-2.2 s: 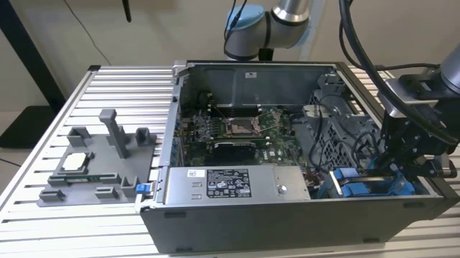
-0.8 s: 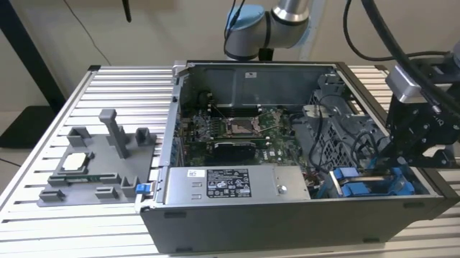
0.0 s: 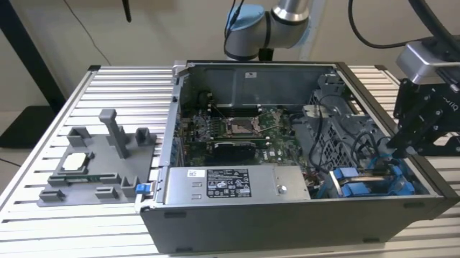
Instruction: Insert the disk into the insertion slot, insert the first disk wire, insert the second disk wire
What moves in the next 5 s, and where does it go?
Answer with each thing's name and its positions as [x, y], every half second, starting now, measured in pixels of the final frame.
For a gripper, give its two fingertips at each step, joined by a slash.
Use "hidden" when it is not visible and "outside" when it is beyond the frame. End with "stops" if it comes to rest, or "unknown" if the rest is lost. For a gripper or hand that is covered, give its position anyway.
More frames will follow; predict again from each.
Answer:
gripper: [397, 150]/[397, 150] [397, 148]/[397, 148] [396, 146]/[396, 146] [400, 143]/[400, 143] [405, 141]/[405, 141] [407, 141]/[407, 141] [399, 116]/[429, 159] [399, 119]/[429, 161] [399, 122]/[430, 164] stops

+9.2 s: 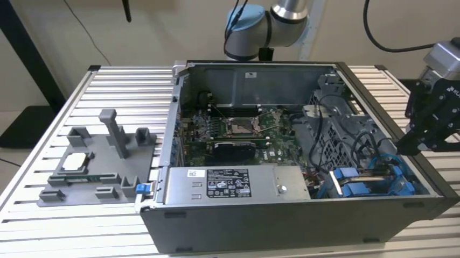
gripper: [397, 124]/[428, 166] [397, 124]/[428, 166] [401, 135]/[418, 158] [405, 148]/[405, 148] [405, 148]/[405, 148] [405, 148]/[405, 148] [397, 124]/[428, 166] [397, 124]/[428, 167] [396, 125]/[427, 168] [405, 151]/[405, 151] [406, 151]/[406, 151]

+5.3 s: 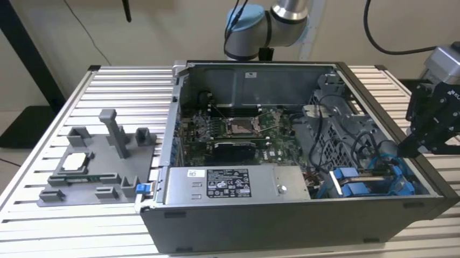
black SATA power cable: [378, 145] [378, 145] [378, 145] [378, 145] [378, 145] [377, 145] [376, 143] [373, 139] [366, 137] [359, 139] [354, 142]
gripper: [397, 126]/[429, 169] [398, 126]/[429, 169] [397, 126]/[429, 169] [397, 126]/[428, 169] [397, 125]/[427, 168] [404, 151]/[404, 151] [405, 147]/[405, 147] [399, 141]/[399, 141] [390, 139]/[390, 139] [378, 139]/[378, 139] [368, 140]/[368, 140]

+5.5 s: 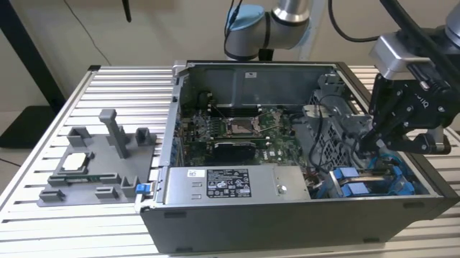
blue SATA data cable: [387, 159] [387, 160] [387, 161] [387, 162] [387, 164] [387, 166] stops
gripper: [368, 145]/[368, 145] [371, 150]/[371, 150] [372, 151]/[372, 151] [373, 153]/[373, 153] [373, 155]/[373, 155] [372, 158]/[372, 158] [370, 162]/[370, 162] [372, 164]/[372, 164] [375, 163]/[375, 163] stops

